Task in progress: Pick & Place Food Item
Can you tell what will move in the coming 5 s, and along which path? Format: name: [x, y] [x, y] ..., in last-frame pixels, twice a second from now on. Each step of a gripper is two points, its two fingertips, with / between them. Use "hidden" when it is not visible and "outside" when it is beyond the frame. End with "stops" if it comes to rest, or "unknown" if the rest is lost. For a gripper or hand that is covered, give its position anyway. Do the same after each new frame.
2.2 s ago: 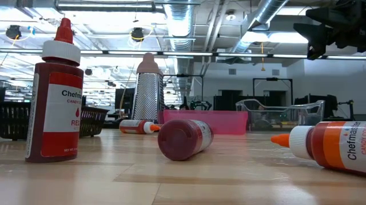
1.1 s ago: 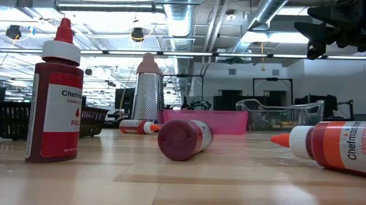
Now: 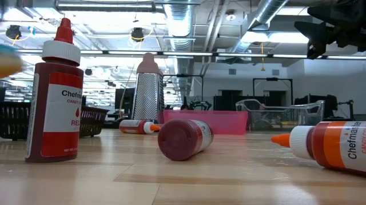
blue frosted toy donut: [1, 61] [61, 67] [63, 89] [64, 97] [64, 105] [65, 112] [67, 115] stops
robot's left gripper: outside [67, 69]/[70, 69] [58, 93]/[62, 95] [59, 91]/[64, 91] [53, 103]/[57, 104] [48, 104]/[52, 105] [44, 106]/[48, 106] [37, 106]/[42, 108] [38, 105]/[45, 108] [49, 104]/[52, 105] [60, 96]/[63, 96]

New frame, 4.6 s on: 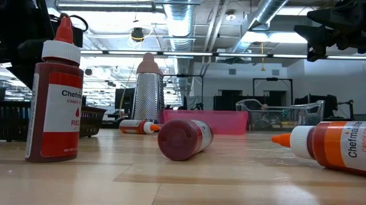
robot's left gripper: [52, 103]/[55, 104] [61, 94]/[65, 95] [58, 92]/[67, 95] [64, 89]/[72, 89] [137, 28]/[138, 8] [162, 15]/[162, 7] [150, 16]/[149, 16] [138, 7]/[137, 8] [137, 2]/[137, 4] stops
robot's right gripper: [307, 17]/[295, 28] [307, 17]/[295, 29] [307, 17]/[295, 29] [307, 17]/[295, 29] [307, 14]/[295, 26] [328, 11]/[309, 27] outside outside/[354, 51] outside outside outside

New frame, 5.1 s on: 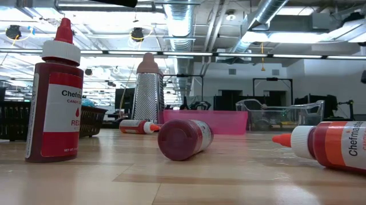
blue frosted toy donut: hidden hidden hidden hidden [309, 21] [251, 5] [229, 3] [206, 1] [197, 1] [193, 1] [192, 0]
robot's left gripper: [138, 2]/[137, 4] [138, 2]/[137, 4] [138, 2]/[137, 4] [137, 2]/[137, 4] outside outside outside [181, 1]/outside outside outside outside
robot's right gripper: outside outside outside outside [284, 14]/[276, 12] outside outside outside outside outside outside

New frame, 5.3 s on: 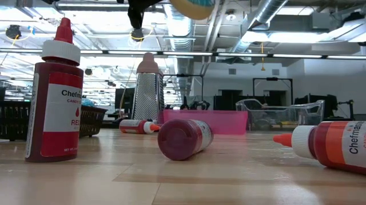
blue frosted toy donut: [192, 0] [191, 0] [188, 5] [182, 20] [136, 18] [61, 32] [37, 71] [40, 98] [45, 102] stops
robot's left gripper: outside outside outside [181, 16]/[182, 13] [134, 12]/[134, 9] [62, 24]/[59, 19] [44, 60]/[41, 58] [47, 87]/[45, 85] [55, 82]/[46, 74] [68, 74]/[54, 61] [56, 45]/[29, 22]

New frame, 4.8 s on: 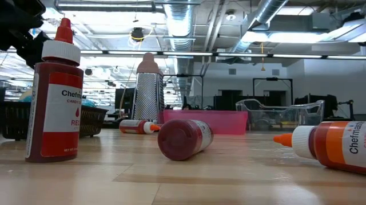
red-capped food coloring bottle: [56, 98] [56, 98] [56, 98] [56, 98] [56, 98] [61, 96] [93, 77] [155, 26] [185, 4] [193, 2] [200, 1]
robot's left gripper: [63, 47]/[43, 27] [42, 50]/outside [73, 45]/[10, 18] [82, 46]/[22, 13] [91, 64]/[41, 42] [96, 66]/[55, 48] [121, 35]/[110, 24] outside outside outside outside
robot's right gripper: outside outside outside outside outside outside outside outside outside outside/[193, 0] outside

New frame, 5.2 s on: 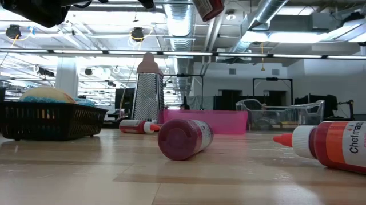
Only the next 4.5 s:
red-capped food coloring bottle: [204, 0] [204, 0] [205, 1] [213, 12] [233, 39] [261, 73] [285, 97] [286, 111] [283, 127] [284, 127]
robot's right gripper: outside outside outside [195, 10]/[196, 14] [224, 42]/[228, 41] [256, 79]/[262, 77] [284, 105]/[290, 102] [281, 107]/[288, 104] [279, 108]/[286, 105] [266, 91]/[273, 91]

